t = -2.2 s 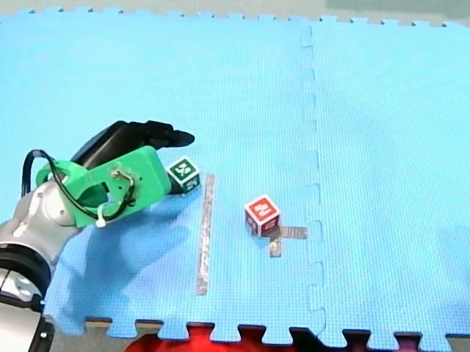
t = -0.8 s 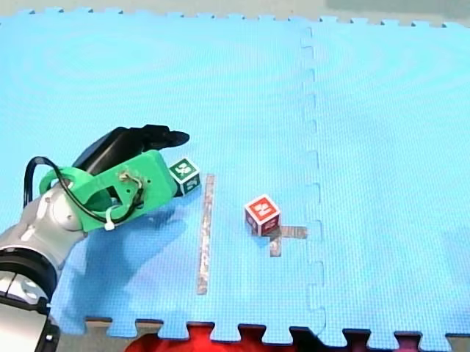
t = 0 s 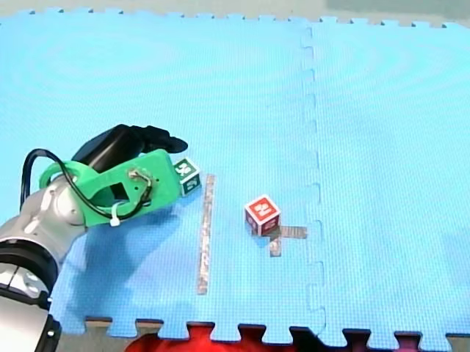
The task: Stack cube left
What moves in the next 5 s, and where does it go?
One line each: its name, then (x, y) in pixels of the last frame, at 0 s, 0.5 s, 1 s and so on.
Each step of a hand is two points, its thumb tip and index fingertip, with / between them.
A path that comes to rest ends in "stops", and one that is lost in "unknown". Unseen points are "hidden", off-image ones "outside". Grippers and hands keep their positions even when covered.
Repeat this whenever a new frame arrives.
green cube: (184, 176) (184, 176) (184, 176) hidden (193, 188) (193, 188) (195, 188) (205, 192) stops
black five-fingered robot hand: (176, 196)/(187, 147) (176, 196)/(188, 151) (176, 195)/(188, 152) (178, 194)/(188, 154) (182, 196)/(194, 160) (183, 200)/(195, 165) (181, 201)/(189, 166) (183, 197)/(193, 168) (185, 192)/(201, 160) (187, 188)/(204, 142) (191, 186)/(205, 125)

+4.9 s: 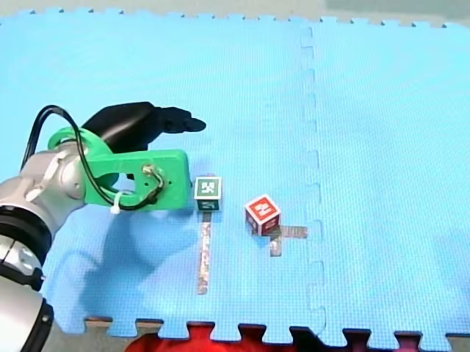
green cube: (208, 194) (208, 194) (208, 194) (208, 194) (208, 195) (212, 191) (218, 181) (222, 170) (227, 164) (236, 163) (246, 163)
black five-fingered robot hand: (190, 184)/(205, 126) (194, 195)/(204, 125) (203, 208)/(208, 141) (204, 212)/(209, 164) (205, 211)/(211, 175) (207, 204)/(216, 174) (210, 195)/(224, 164) (212, 184)/(229, 154) (215, 177)/(234, 147) (222, 175)/(244, 147) (231, 175)/(255, 148)

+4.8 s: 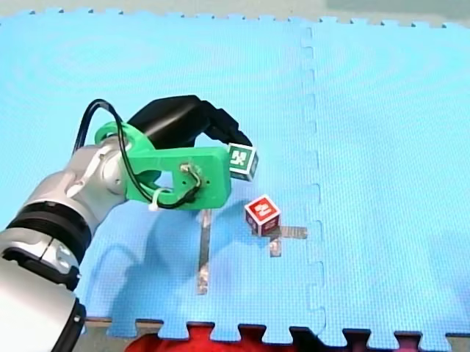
green cube: (242, 162) (252, 165) (257, 170) (260, 172) (264, 174) (268, 183) (270, 190) (270, 194) stops
black five-fingered robot hand: (227, 175)/(250, 146) (237, 177)/(261, 150) (242, 181)/(265, 153) (245, 182)/(268, 155) (249, 184)/(273, 158) (253, 193)/(277, 167) (255, 200)/(279, 173) (255, 204)/(279, 177) stops

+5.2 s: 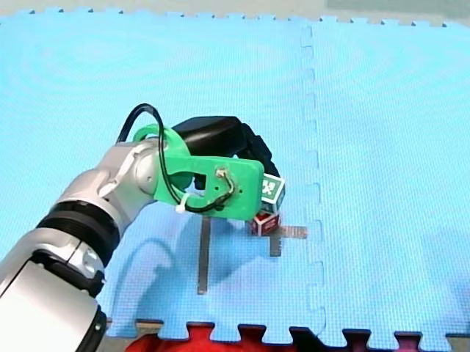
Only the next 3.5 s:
green cube: (269, 194) (267, 195) (266, 200) (265, 204) (265, 204) (267, 201) stops
black five-fingered robot hand: (254, 205)/(278, 177) (253, 206)/(277, 179) (251, 210)/(275, 183) (250, 214)/(274, 187) (249, 215)/(273, 187) (251, 216)/(271, 178) (257, 218)/(279, 155) (260, 216)/(285, 134)

